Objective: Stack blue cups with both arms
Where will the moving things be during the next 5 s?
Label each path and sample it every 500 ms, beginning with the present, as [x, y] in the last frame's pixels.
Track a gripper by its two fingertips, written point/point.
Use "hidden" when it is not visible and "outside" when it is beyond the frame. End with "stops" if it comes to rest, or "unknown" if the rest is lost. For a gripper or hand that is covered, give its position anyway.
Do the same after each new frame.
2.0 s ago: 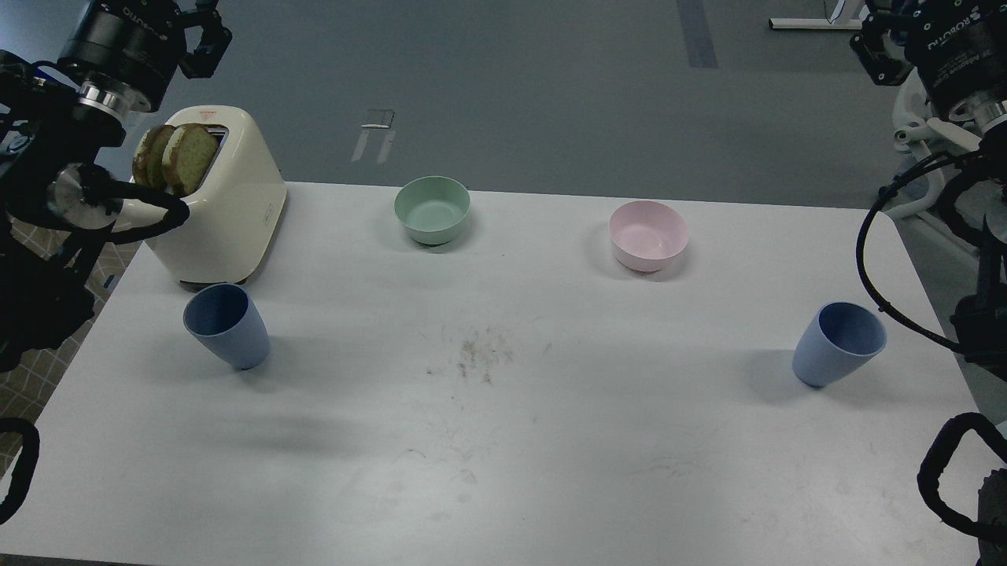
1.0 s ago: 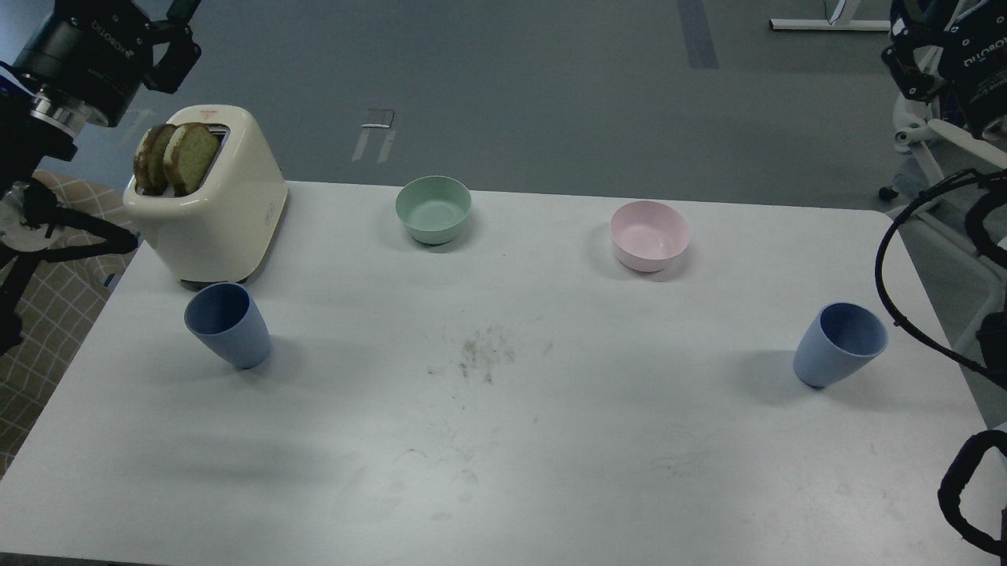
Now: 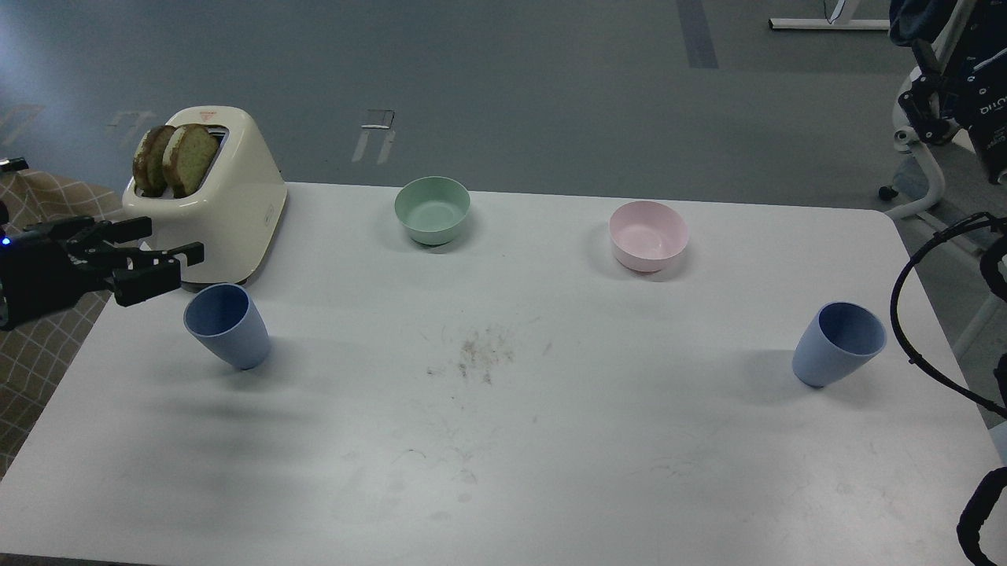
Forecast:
blue cup: [228, 325] [228, 325] [228, 325] [230, 324] [259, 302] [368, 250] [449, 293] [496, 305] [508, 307] stops
robot's left gripper: [202, 258]/[156, 235] [208, 285]/[169, 271] [201, 302]/[178, 295] [210, 304]/[207, 303] [225, 264]/[225, 264] [391, 226]/[391, 226] [473, 268]/[473, 268] [496, 275]/[496, 275] [505, 276]/[505, 276] [525, 292]/[498, 261] [500, 112]/[461, 119]
robot's right gripper: outside/[930, 31] outside/[927, 34] outside/[931, 38] outside/[930, 46] outside/[933, 51] outside/[962, 58] outside/[967, 69] outside/[968, 104] outside/[975, 116] outside/[977, 115] outside

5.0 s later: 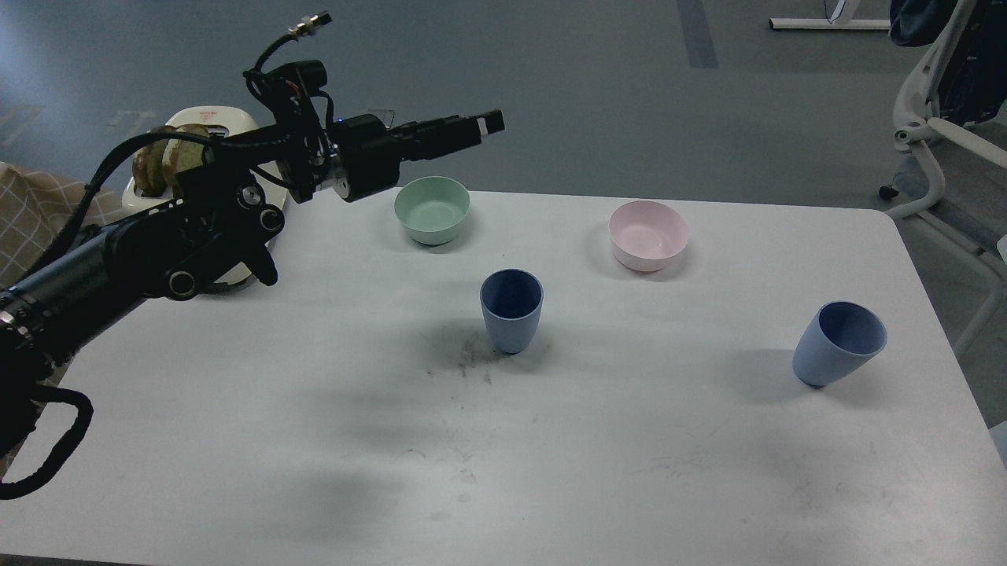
blue cup: [837, 344] [837, 344] [837, 344] [837, 344] [837, 344] [826, 325] [761, 125] [509, 183] [496, 228] [512, 246] [522, 259]
robot's left gripper: [497, 106]/[459, 116] outside outside outside outside outside outside outside outside stops
robot's right gripper: outside [1005, 29]/[1005, 94] [849, 198]/[911, 207] [832, 289]/[886, 292] [847, 321]/[872, 321] [864, 317]/[864, 317] [808, 108]/[808, 108] [535, 156]/[535, 156] [517, 202]/[517, 202] [536, 222]/[536, 222] [545, 230]/[545, 230]

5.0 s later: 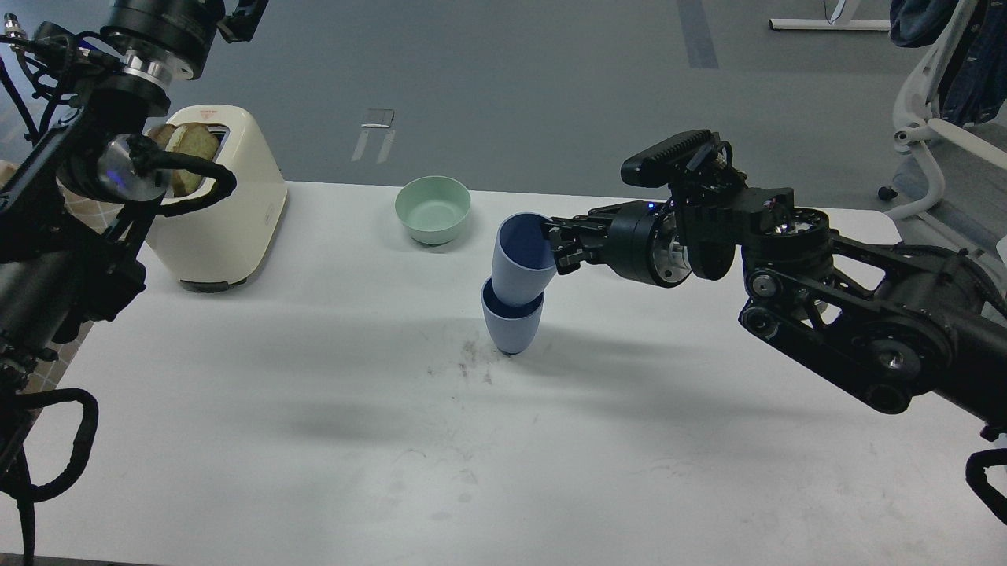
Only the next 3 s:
blue cup: [522, 259] [519, 261] [519, 270] [515, 279] [513, 287] stops
robot's right gripper: [545, 231]/[545, 231] [541, 233]/[541, 233] [531, 246]/[551, 237] [524, 151]/[585, 138] outside outside outside

